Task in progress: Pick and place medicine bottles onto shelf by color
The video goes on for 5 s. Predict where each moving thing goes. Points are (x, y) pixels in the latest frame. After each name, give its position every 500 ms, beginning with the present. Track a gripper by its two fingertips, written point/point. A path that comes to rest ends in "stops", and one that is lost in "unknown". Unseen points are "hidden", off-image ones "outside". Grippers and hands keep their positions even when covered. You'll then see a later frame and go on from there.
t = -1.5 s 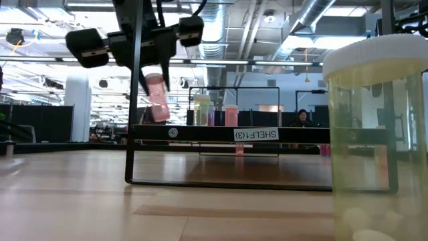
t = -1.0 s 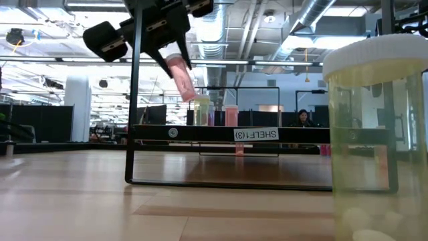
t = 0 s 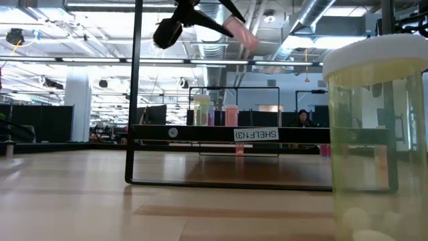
pink medicine bottle: (240, 33) (214, 59) (188, 84) (191, 92) (195, 100) (198, 107) stops
robot's left gripper: (235, 34)/(242, 25) (186, 70)/(197, 64) (182, 83)/(194, 79) (184, 89)/(197, 89) (191, 98)/(206, 97) (190, 106)/(205, 107) (188, 108)/(209, 108) (188, 57)/(205, 57) (151, 28)/(159, 26) outside outside

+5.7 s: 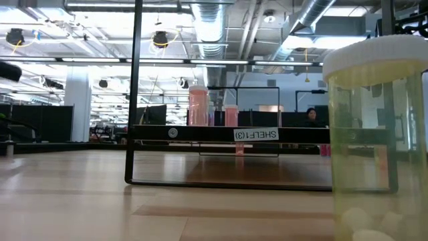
orange medicine bottle: hidden hidden hidden hidden (74, 146) (96, 144) (112, 147) (111, 147) (108, 147) (95, 148) (88, 148)
robot's left gripper: outside outside outside (11, 145)/(41, 142) (69, 157)/(93, 153) (83, 147)/(114, 141) (83, 151)/(131, 144) (81, 163)/(130, 158) (75, 165)/(121, 161) (81, 159)/(108, 158) (60, 158)/(106, 159)

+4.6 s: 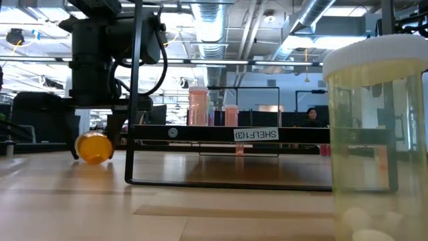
orange medicine bottle: (94, 147) (85, 148) (83, 149) (82, 149) (101, 137) (123, 123) (139, 115) (134, 125) (128, 133) (127, 134) (128, 142)
robot's left gripper: (80, 159)/(107, 158) (45, 158)/(103, 161) (43, 159)/(102, 160) (59, 159)/(97, 160) (79, 159)/(104, 158) (122, 139)/(141, 136) (138, 113)/(153, 112) (131, 124)/(146, 121) (126, 134)/(140, 131) (126, 134)/(140, 132) (124, 142)/(141, 139)

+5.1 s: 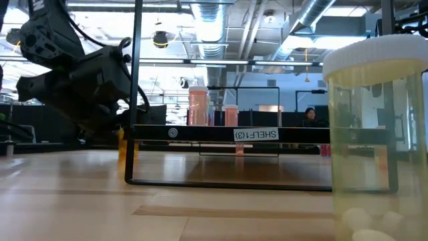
orange medicine bottle: (128, 143) (132, 143) (132, 143) (132, 143) (132, 143) (132, 143) (132, 143) (132, 143) (132, 143) (132, 141) (138, 137)
robot's left gripper: (125, 144)/(142, 141) (127, 148)/(145, 142) (120, 155)/(152, 140) (98, 162)/(136, 146) (76, 129)/(118, 122) (110, 128)/(142, 131) (113, 132)/(147, 136) (113, 137)/(148, 139) (118, 139)/(147, 141) (126, 139)/(142, 140) (130, 135)/(148, 135)

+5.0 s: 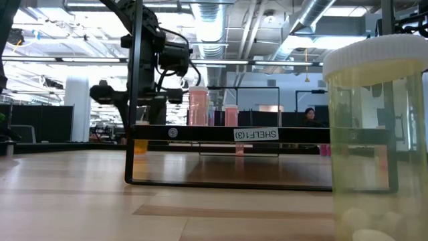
orange medicine bottle: (138, 137) (146, 112) (160, 80) (163, 60) (167, 40) (189, 34) (227, 46) (244, 55) (252, 65) (247, 70) (244, 81)
robot's left gripper: (130, 135)/(148, 135) (138, 112)/(156, 112) (151, 81)/(170, 80) (155, 60)/(176, 56) (149, 41)/(174, 37) (178, 33)/(202, 26) (218, 49)/(239, 40) (240, 59)/(258, 46) (244, 70)/(266, 58) (231, 71)/(255, 61) (231, 87)/(257, 78)

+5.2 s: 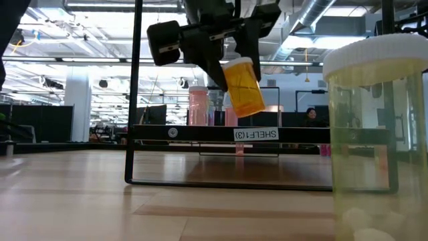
orange medicine bottle: (243, 86) (239, 94) (241, 98) (235, 102) (234, 105) (239, 105) stops
robot's left gripper: (229, 90)/(254, 82) (223, 93)/(247, 87) (227, 101)/(251, 96) (218, 106)/(242, 102) (219, 106)/(246, 100) (226, 103)/(254, 97) (223, 90)/(251, 83) (210, 45)/(234, 32) (143, 6)/outside (86, 37)/(103, 24) (103, 62)/(113, 46)

